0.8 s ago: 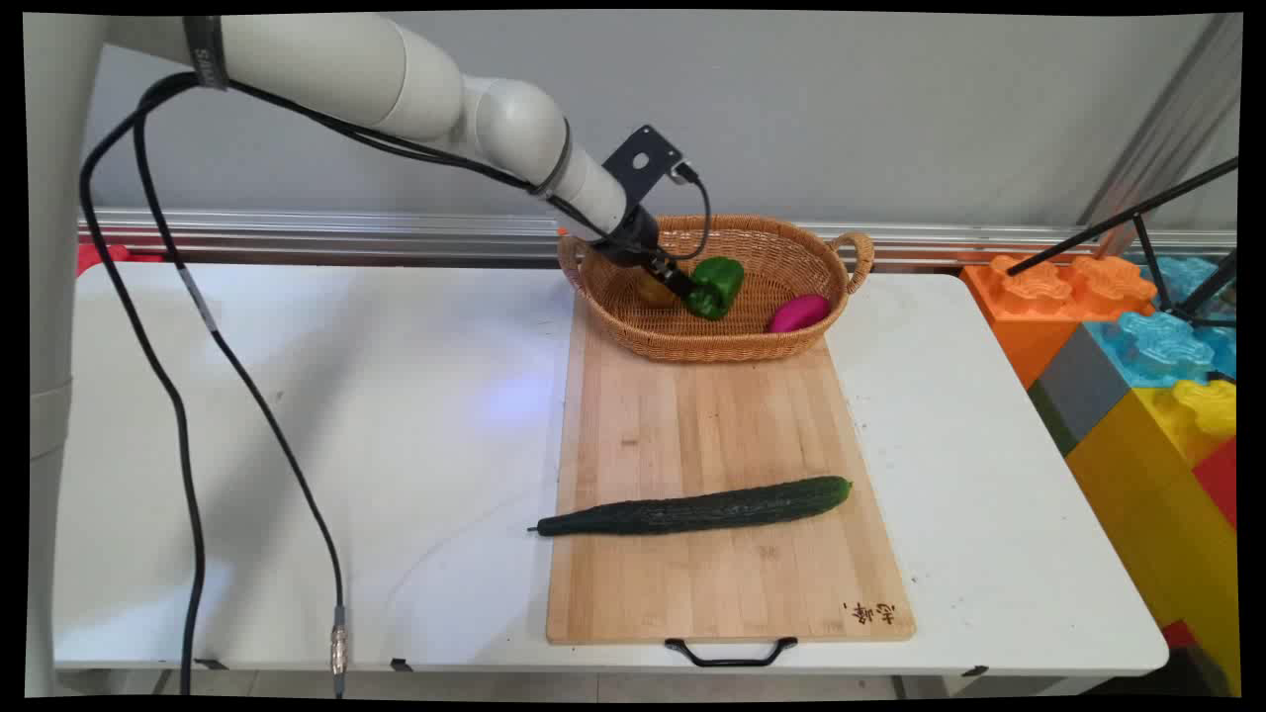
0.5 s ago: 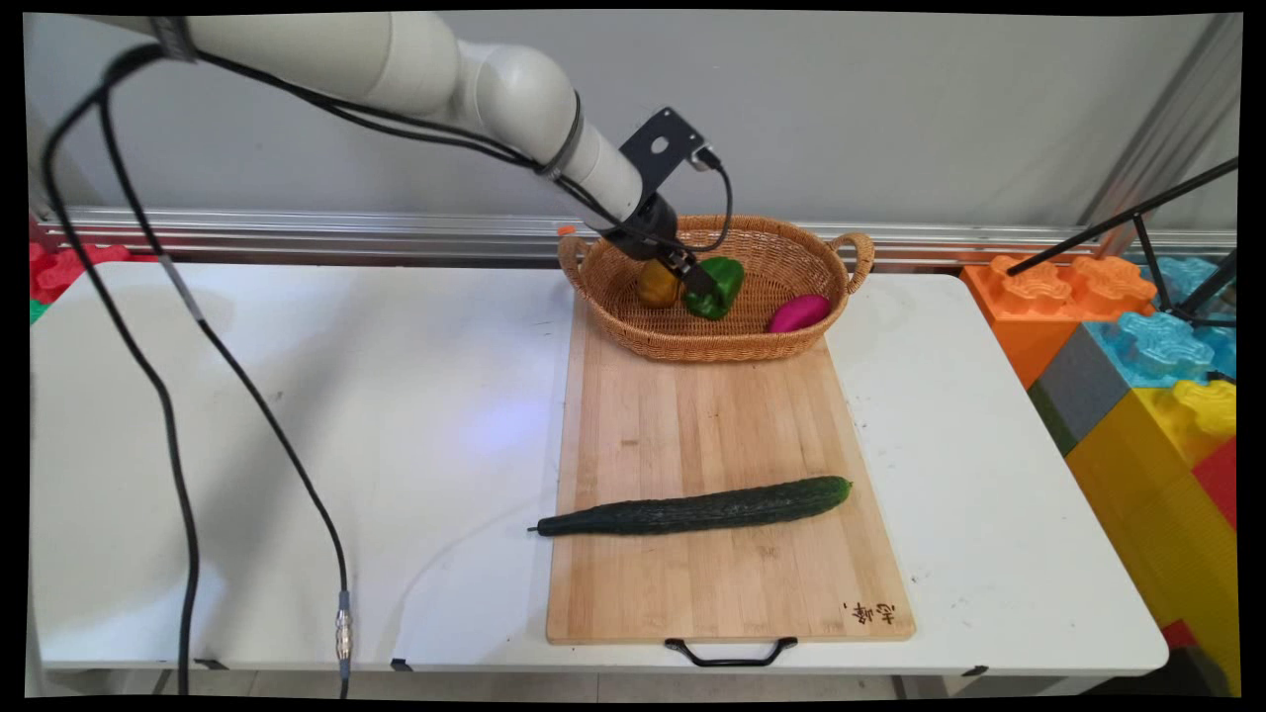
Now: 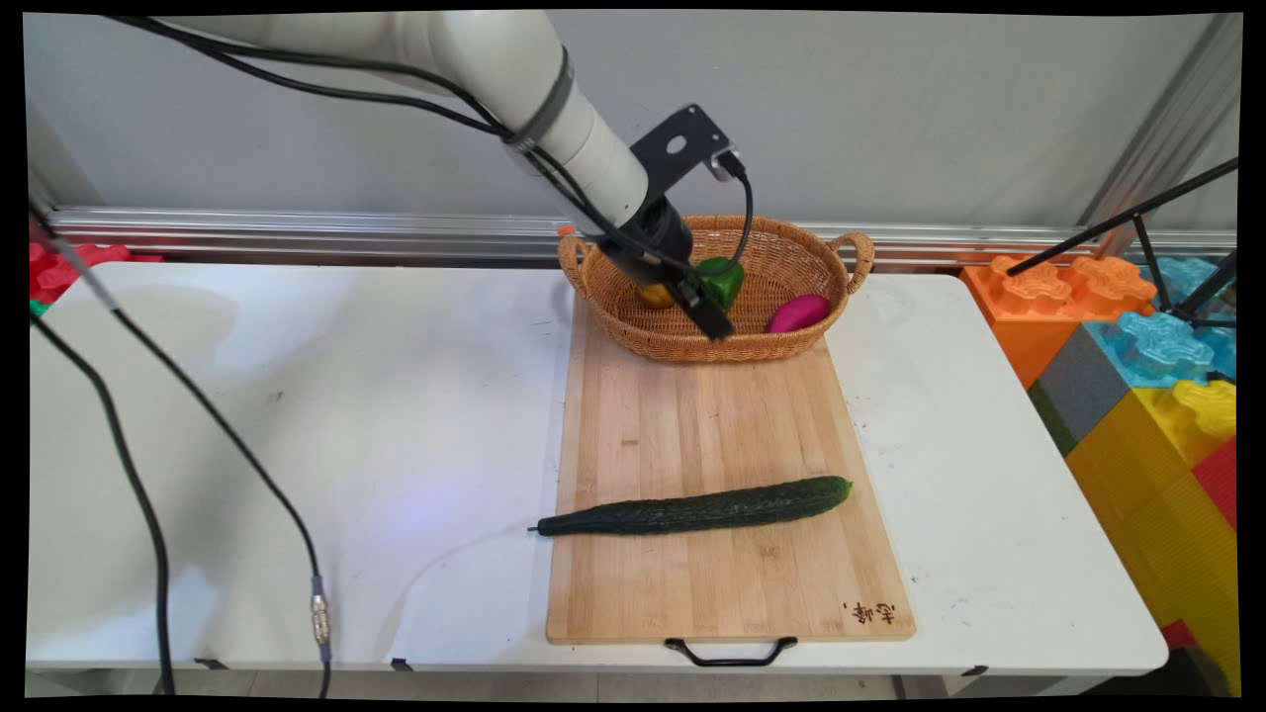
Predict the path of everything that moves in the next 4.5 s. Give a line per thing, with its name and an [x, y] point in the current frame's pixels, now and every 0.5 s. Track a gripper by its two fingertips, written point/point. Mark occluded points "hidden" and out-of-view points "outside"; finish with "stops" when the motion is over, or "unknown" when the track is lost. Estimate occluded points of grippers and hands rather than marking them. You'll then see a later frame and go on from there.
dark green cucumber: [702, 510] [702, 510] [702, 510] [704, 511] [709, 513] [714, 515] [777, 457] [830, 351] [807, 233] [794, 248]
robot gripper: [722, 338]/[722, 320] [703, 433]/[707, 413] [681, 491]/[685, 467] [668, 529]/[671, 502] [674, 533]/[674, 506] [679, 537]/[676, 511] [743, 479]/[738, 454] [801, 373]/[796, 351] [790, 253]/[786, 237] [783, 265]/[779, 249]

